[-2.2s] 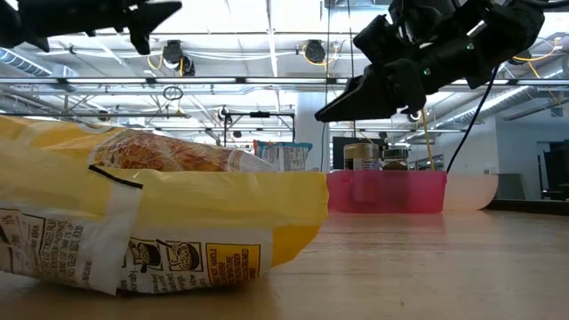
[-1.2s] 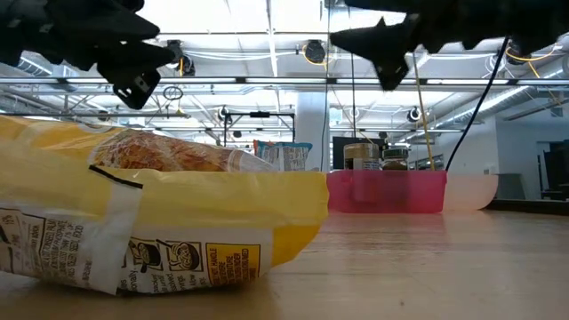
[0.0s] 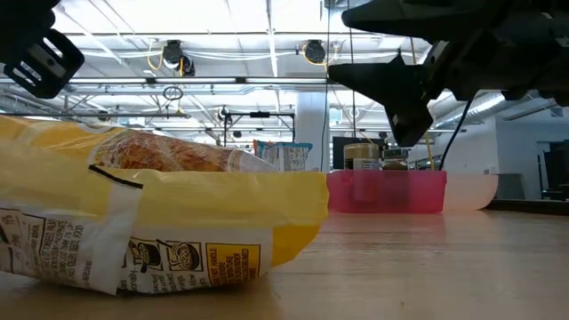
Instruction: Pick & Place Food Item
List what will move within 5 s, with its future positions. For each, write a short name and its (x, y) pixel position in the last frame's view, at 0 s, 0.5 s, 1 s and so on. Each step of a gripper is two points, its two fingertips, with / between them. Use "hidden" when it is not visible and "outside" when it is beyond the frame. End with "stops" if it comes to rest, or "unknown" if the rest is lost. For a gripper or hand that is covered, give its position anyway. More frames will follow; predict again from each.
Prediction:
robot's left gripper: outside (131, 31)/(105, 2) (214, 57)/(211, 46) (231, 61)/(235, 56) (232, 65)/(236, 58) (235, 72)/(238, 66) (236, 77)/(238, 62) (234, 66)/(235, 49) (204, 29)/(201, 8) (199, 36)/(195, 16) (197, 49)/(189, 26)
robot's right gripper: (338, 42)/(327, 87) (312, 67)/(308, 97) (287, 101)/(293, 118) (284, 119)/(293, 131) (284, 120)/(294, 133) (279, 113)/(282, 131) (282, 99)/(279, 127) (287, 53)/(269, 90) (318, 46)/(304, 64) (302, 71)/(281, 80) (275, 142)/(244, 137)

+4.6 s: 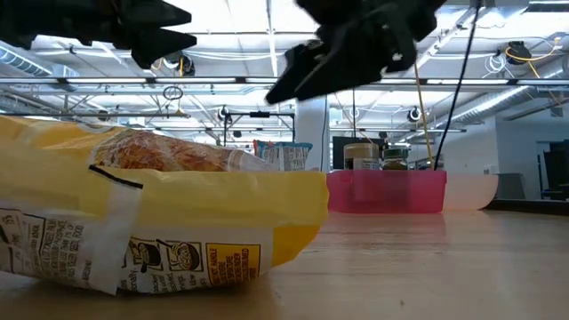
spice jar with purple label: hidden hidden hidden hidden hidden hidden hidden (197, 56) (229, 20) (242, 10) (256, 6)
robot's left gripper: (199, 38)/(194, 17) (197, 51)/(188, 28) (196, 57)/(187, 33) (195, 59)/(187, 36) (195, 62)/(186, 40) (195, 62)/(186, 40) (194, 63)/(186, 41) (194, 62)/(185, 39) (197, 46)/(186, 23) (218, 42)/(210, 18) (249, 31)/(245, 6)
robot's right gripper: (299, 94)/(275, 100) (274, 144)/(241, 138) (278, 200)/(245, 176) (288, 215)/(253, 191) (285, 217)/(255, 196) (284, 216)/(263, 201) (282, 189)/(264, 178) (237, 96)/(234, 96) (246, 65)/(241, 78) (253, 42)/(253, 55) (254, 34)/(254, 48)

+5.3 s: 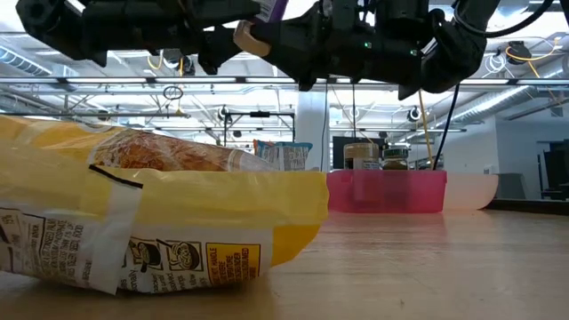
spice jar with purple label: (265, 10) (267, 14) (266, 15) (266, 17) (266, 18) (266, 21) (267, 30) (269, 42) (269, 46) (269, 48) (282, 58)
robot's left gripper: (264, 32)/(258, 6) (268, 38)/(265, 13) (267, 36)/(265, 16) (267, 37)/(265, 18) (267, 38)/(265, 21) (267, 41)/(265, 24) (268, 51)/(267, 35) (270, 61)/(269, 45) (269, 67)/(268, 51) stops
robot's right gripper: (253, 40)/(253, 53) (252, 45)/(252, 57) (252, 46)/(252, 59) (252, 48)/(252, 62) (253, 44)/(252, 68) (275, 32)/(271, 52) (296, 3)/(287, 30) (288, 14)/(280, 40) (273, 20)/(266, 45) (271, 23)/(267, 40) (274, 19)/(270, 37)

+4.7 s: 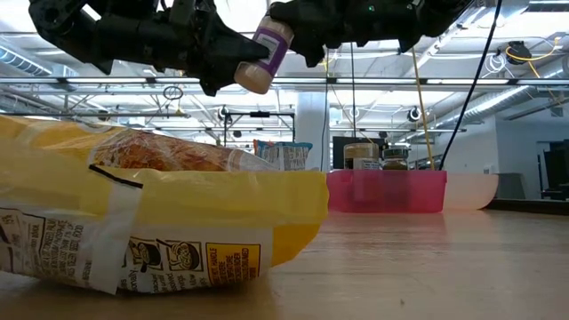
spice jar with purple label: (269, 48) (291, 64) (314, 81) (327, 105) (329, 140) (330, 162) (329, 169) (330, 171) (331, 176) (331, 181) (331, 181)
robot's left gripper: (269, 68)/(269, 53) (269, 68)/(269, 50) (247, 33)/(244, 9) (233, 24)/outside (233, 27)/(227, 1) stops
robot's right gripper: (271, 21)/(267, 39) (283, 19)/(279, 36) (311, 46)/(312, 54) (324, 89)/(329, 92) (321, 130)/(328, 131) (323, 149)/(331, 150) (320, 158)/(329, 159) (322, 159)/(331, 160) (322, 167)/(332, 168) (321, 168)/(332, 170) (318, 150)/(332, 152)

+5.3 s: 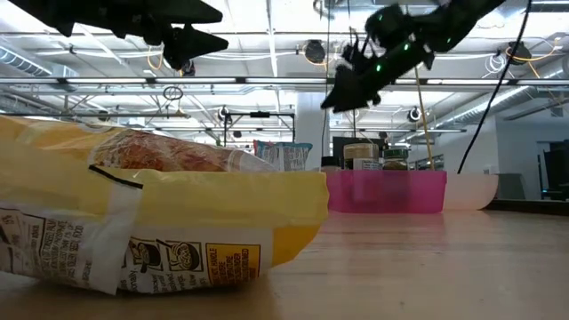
yellow instant noodle packet: (138, 204) (138, 204) (138, 204) (154, 216) (182, 236) (185, 223) (188, 210) (191, 197) (178, 196) (181, 192) (194, 185)
robot's left gripper: (231, 42)/(225, 17) (218, 42)/(198, 8) (186, 150)/(171, 115) (126, 225)/(85, 159) (122, 179)/(63, 95) (107, 97)/(72, 50) (151, 190)/(123, 140) (104, 217)/(34, 118) (78, 255)/(22, 179) (76, 224)/(58, 201) (96, 185)/(94, 183)
robot's right gripper: (323, 117)/(335, 121) (311, 64)/(312, 84) (359, 56)/(339, 93) (380, 61)/(358, 109) (417, 40)/(388, 98) (457, 19)/(419, 89) (481, 10)/(436, 86) (481, 17)/(437, 92) (480, 17)/(437, 92) (481, 29)/(439, 100) (479, 29)/(438, 100)

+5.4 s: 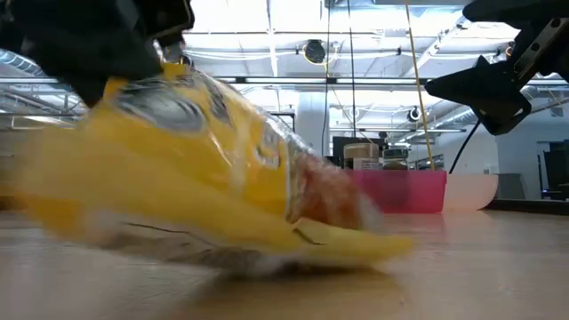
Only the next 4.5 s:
yellow instant noodle packet: (204, 180) (204, 92) (219, 94) (216, 37) (222, 37) (247, 37) (263, 43) (269, 52) (263, 64) (258, 73)
robot's left gripper: (158, 91)/(157, 89) (179, 4)/(179, 4) (210, 27)/(209, 26) outside outside outside outside outside outside outside
robot's right gripper: (464, 33)/(429, 100) (412, 61)/(395, 108) (371, 32)/(348, 75) (331, 9)/(309, 54) outside/(295, 47) outside/(285, 39) outside/(283, 28) (296, 16)/(287, 31) (286, 29)/(286, 29) (283, 31)/(283, 31)

